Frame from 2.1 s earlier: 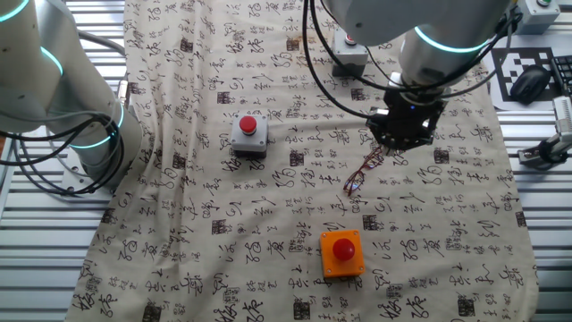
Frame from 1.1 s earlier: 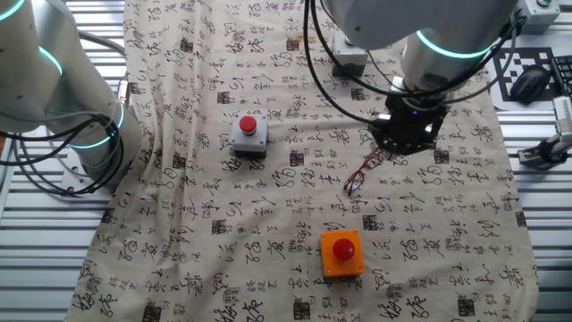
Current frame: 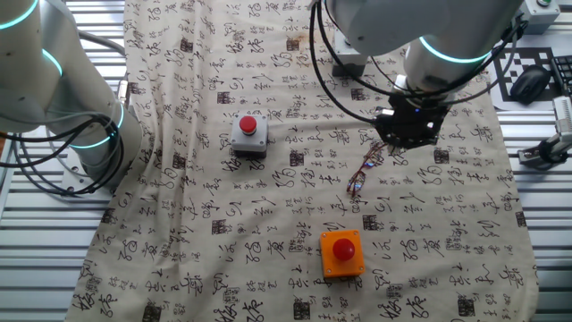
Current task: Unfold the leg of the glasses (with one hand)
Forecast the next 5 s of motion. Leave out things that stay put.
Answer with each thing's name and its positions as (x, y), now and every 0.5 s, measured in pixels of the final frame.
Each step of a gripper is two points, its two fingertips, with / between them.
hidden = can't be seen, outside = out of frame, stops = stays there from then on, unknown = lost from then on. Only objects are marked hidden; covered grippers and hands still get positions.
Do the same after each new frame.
gripper: (391, 151)/(391, 151) (389, 144)/(389, 144) (388, 142)/(388, 142) (390, 145)/(390, 145) (391, 152)/(391, 152) (383, 149)/(392, 152) (376, 148)/(386, 151) (373, 145)/(382, 149) (371, 147)/(380, 150) (369, 143)/(378, 146) (372, 142)/(373, 143)

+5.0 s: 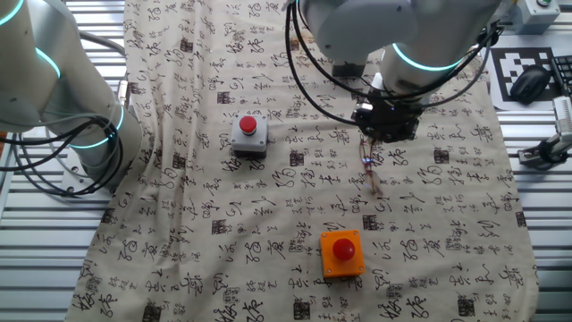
red-framed glasses: (370, 165) (369, 162) (366, 154) (365, 148) stops
gripper: (372, 143)/(373, 143) (371, 140)/(372, 140) (369, 130)/(370, 130) (370, 125)/(371, 126) (370, 124)/(371, 124) (370, 123)/(371, 123) stops

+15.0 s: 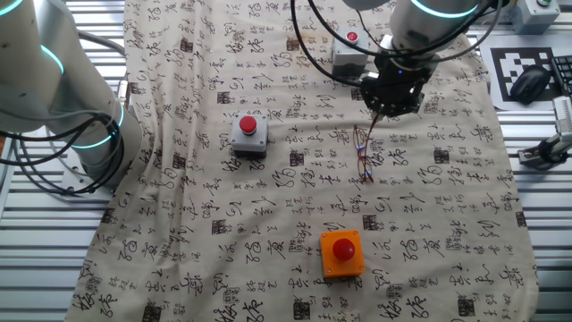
gripper: (376, 120)/(376, 120) (376, 121)/(376, 121) (375, 124)/(375, 124) (375, 126)/(375, 126) (374, 129)/(374, 129) (372, 137)/(372, 137) (371, 141)/(371, 141) (371, 145)/(371, 145) (370, 149)/(370, 149) (370, 153)/(370, 153) (369, 145)/(369, 145)

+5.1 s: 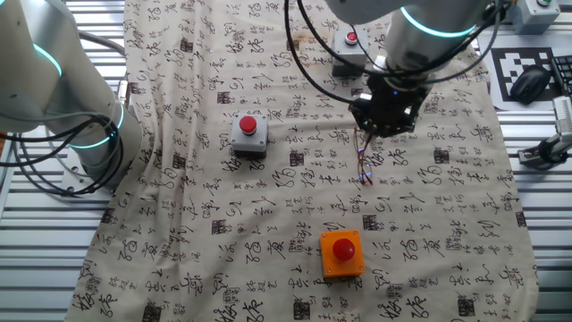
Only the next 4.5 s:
gripper: (368, 141)/(368, 141) (367, 129)/(367, 129) (365, 124)/(365, 124) (370, 125)/(370, 125) (372, 131)/(372, 131) (374, 138)/(374, 138) (375, 143)/(375, 143) (375, 135)/(375, 135) (379, 132)/(379, 132) (376, 127)/(376, 127)

